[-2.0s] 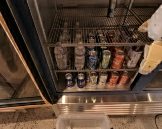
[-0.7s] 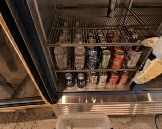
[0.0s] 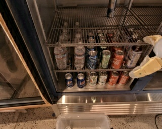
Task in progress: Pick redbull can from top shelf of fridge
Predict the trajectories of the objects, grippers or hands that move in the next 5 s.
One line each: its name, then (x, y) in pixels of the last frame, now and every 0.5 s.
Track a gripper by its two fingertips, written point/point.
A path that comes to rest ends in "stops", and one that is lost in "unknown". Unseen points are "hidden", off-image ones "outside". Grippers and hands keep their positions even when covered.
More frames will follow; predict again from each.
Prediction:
robot gripper with yellow fingers: (130, 75)/(144, 39) (125, 72)/(144, 39) (125, 68)/(146, 35) (121, 62)/(145, 31) (114, 48)/(142, 19) (112, 46)/(141, 18) (106, 44)/(138, 19) (119, 40)/(154, 26) (121, 42)/(156, 30) (119, 35)/(156, 26) (116, 25)/(153, 17)

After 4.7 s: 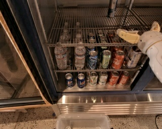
robot gripper with yellow fingers: (118, 31)/(155, 22) (115, 22)/(152, 14) (113, 18)/(149, 11) (110, 15)/(146, 9) (104, 8)/(139, 2) (103, 2)/(136, 1) (100, 1)/(132, 0) (98, 2)/(128, 0) (100, 5)/(130, 0) (100, 5)/(130, 0) (96, 5)/(126, 0)

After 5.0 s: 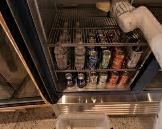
robot gripper with yellow fingers: (96, 5)/(126, 0) (94, 3)/(123, 0) (91, 2)/(119, 0) (93, 0)/(120, 0) (96, 0)/(124, 0) (96, 0)/(124, 0) (94, 1)/(122, 0) (93, 2)/(121, 0) (94, 3)/(121, 0) (94, 4)/(121, 1) (94, 4)/(121, 2)

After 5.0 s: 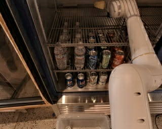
blue and silver Red Bull can: (112, 7) (112, 7) (112, 7) (111, 7) (111, 6) (110, 5) (110, 6) (109, 8) (111, 11) (112, 13) (114, 15)
robot gripper with yellow fingers: (94, 4)/(121, 2) (97, 4)/(119, 2) (104, 3)/(116, 2) (106, 3)/(116, 3) (107, 2)/(115, 2) (107, 1)/(115, 1) (106, 2)/(114, 1) (105, 5)/(114, 4) (107, 7)/(116, 6) (108, 9)/(117, 8) (109, 12)/(119, 10)

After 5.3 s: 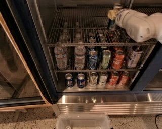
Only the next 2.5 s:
blue and silver Red Bull can: (115, 17) (115, 18) (115, 19) (117, 19) (123, 19) (126, 19)
robot gripper with yellow fingers: (110, 14)/(120, 11) (110, 14)/(120, 12) (109, 15)/(120, 12) (111, 15)/(122, 12) (115, 14)/(127, 11) (117, 13)/(131, 10)

